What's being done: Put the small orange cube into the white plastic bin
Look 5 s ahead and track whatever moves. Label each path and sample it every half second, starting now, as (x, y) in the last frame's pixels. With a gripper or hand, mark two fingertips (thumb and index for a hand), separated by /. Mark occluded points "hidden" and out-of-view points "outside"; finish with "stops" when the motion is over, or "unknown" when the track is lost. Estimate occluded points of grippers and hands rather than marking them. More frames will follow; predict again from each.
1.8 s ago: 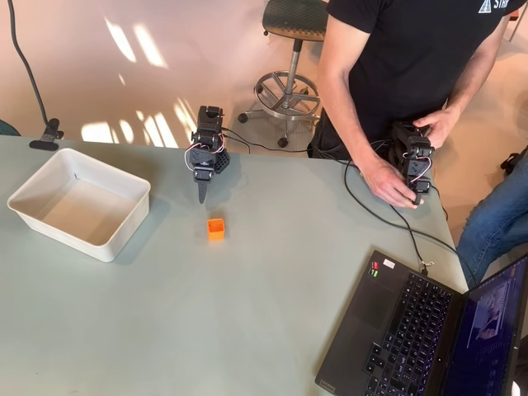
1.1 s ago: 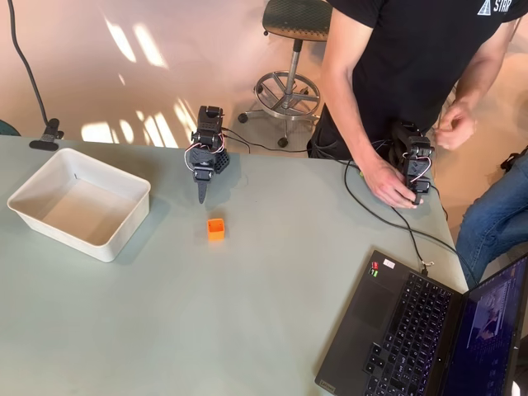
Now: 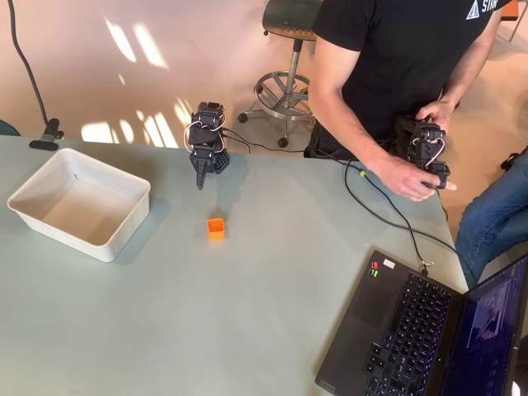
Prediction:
black robot gripper: (200, 187)/(200, 190) (225, 197)/(219, 196) (219, 213)/(216, 210) (213, 228)/(213, 223) (214, 239)/(214, 229) (223, 238)/(221, 230) (221, 234)/(220, 230) (218, 229)/(218, 225) (217, 232)/(216, 226) (216, 237)/(216, 227) (216, 237)/(215, 226)
hand on the left: (433, 177)/(455, 187) (447, 189)/(469, 199) (442, 201)/(463, 213) (438, 213)/(457, 227) (441, 219)/(460, 233) (438, 219)/(449, 232) (436, 217)/(443, 230) (438, 209)/(446, 221) (436, 211)/(447, 224) (433, 217)/(446, 230) (433, 217)/(445, 230)
hand on the right: (416, 117)/(427, 129) (422, 112)/(434, 125) (432, 119)/(438, 130) (442, 127)/(443, 135) (447, 131)/(446, 139) (448, 130)/(446, 139) (448, 130)/(446, 138) (441, 123)/(444, 134) (442, 125)/(445, 136) (445, 129)/(447, 139) (445, 129)/(447, 139)

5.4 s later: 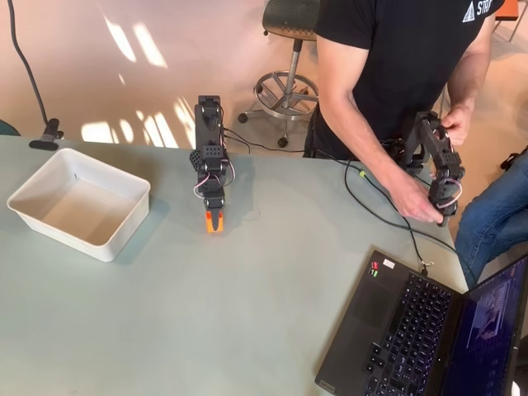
small orange cube: (214, 221) (196, 192) (141, 170) (109, 191) (105, 230) (101, 235) stops
black robot gripper: (215, 230)/(215, 223) (196, 197)/(198, 191) (136, 173)/(142, 171) (102, 189)/(111, 186) (104, 191)/(115, 191) (159, 179)/(163, 178) (183, 164)/(187, 165) (192, 158)/(196, 161) (193, 170)/(196, 172) (196, 192)/(197, 191) (198, 203)/(199, 201)
hand on the left: (435, 210)/(444, 221) (432, 172)/(444, 182) (389, 168)/(398, 184) (369, 186)/(379, 207) (376, 185)/(387, 207) (427, 160)/(442, 174) (431, 150)/(446, 162) (431, 148)/(446, 159) (427, 160)/(442, 171) (416, 180)/(431, 191) (410, 188)/(423, 199)
hand on the right: (441, 123)/(444, 135) (432, 111)/(443, 128) (438, 117)/(437, 134) (434, 124)/(436, 136) (434, 122)/(436, 136) (441, 114)/(439, 136) (445, 111)/(441, 132) (444, 110)/(441, 130) (431, 115)/(437, 134) (414, 123)/(429, 139) (415, 125)/(427, 139)

